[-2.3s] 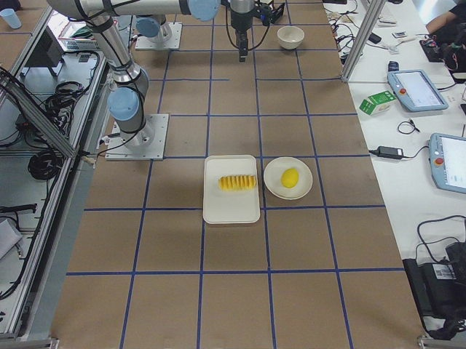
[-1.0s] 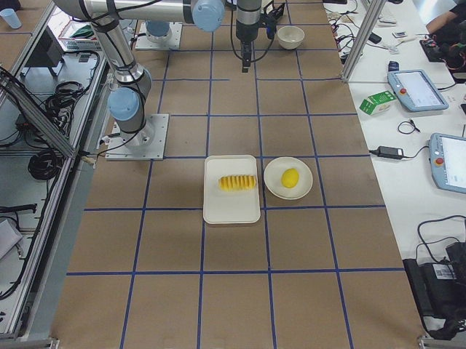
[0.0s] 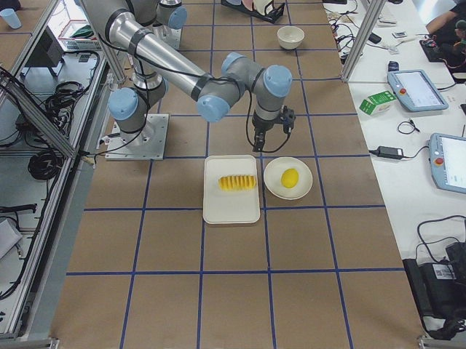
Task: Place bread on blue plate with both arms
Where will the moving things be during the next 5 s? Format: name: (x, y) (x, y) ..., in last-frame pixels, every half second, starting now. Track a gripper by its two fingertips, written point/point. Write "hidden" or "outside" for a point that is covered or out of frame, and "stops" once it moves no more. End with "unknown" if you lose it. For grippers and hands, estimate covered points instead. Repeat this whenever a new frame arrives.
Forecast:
ridged yellow bread: (237, 182) (237, 182) (237, 182) (237, 182) (237, 182) (239, 175) (245, 151) (251, 127) (254, 108) (253, 101) (252, 96)
robot's right gripper: (257, 129)/(255, 149) (259, 159)/(259, 178) (250, 167)/(249, 185) (244, 172)/(244, 189) (239, 175)/(238, 191) (238, 179)/(238, 185) (247, 157)/(247, 160) (254, 132)/(254, 134) (256, 105)/(255, 107) (254, 97)/(254, 99) (253, 96)/(253, 98)

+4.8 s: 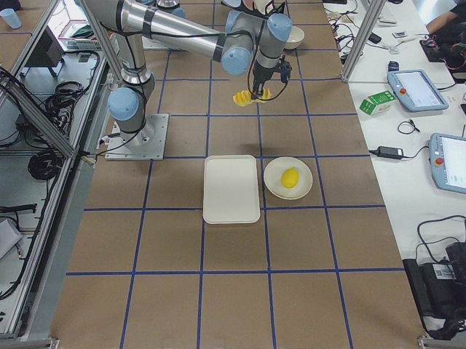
ridged yellow bread: (252, 97) (252, 96) (253, 96) (252, 92) (252, 85) (252, 77) (251, 69) (250, 69) (249, 71) (249, 74) (249, 76)
blue plate: hidden hidden (248, 64) (248, 69) (248, 75) stops
robot's left gripper: outside (237, 11)/(237, 11) (251, 42)/(251, 42) (245, 58)/(245, 58) (243, 62)/(244, 63) (251, 39)/(256, 44) outside/(251, 5) outside stops
robot's right gripper: (253, 96)/(253, 98) (253, 96)/(253, 98) (254, 95)/(253, 97) (253, 94)/(253, 96) (253, 82)/(254, 84) (253, 73)/(253, 75) (252, 68)/(252, 70) (250, 67)/(250, 69) (249, 71)/(249, 73) (248, 67)/(249, 77) (254, 61)/(255, 72)

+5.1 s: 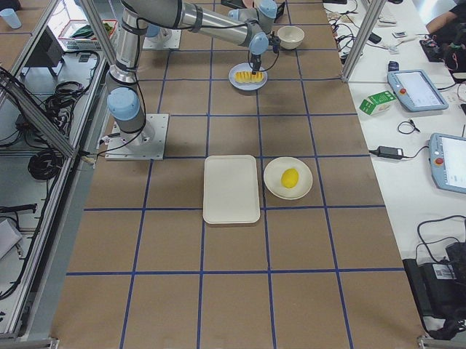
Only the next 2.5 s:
robot's right gripper: (256, 60)/(257, 72) (260, 56)/(260, 70) (254, 56)/(254, 69) (251, 54)/(250, 68) (250, 53)/(250, 67) (249, 50)/(248, 65)

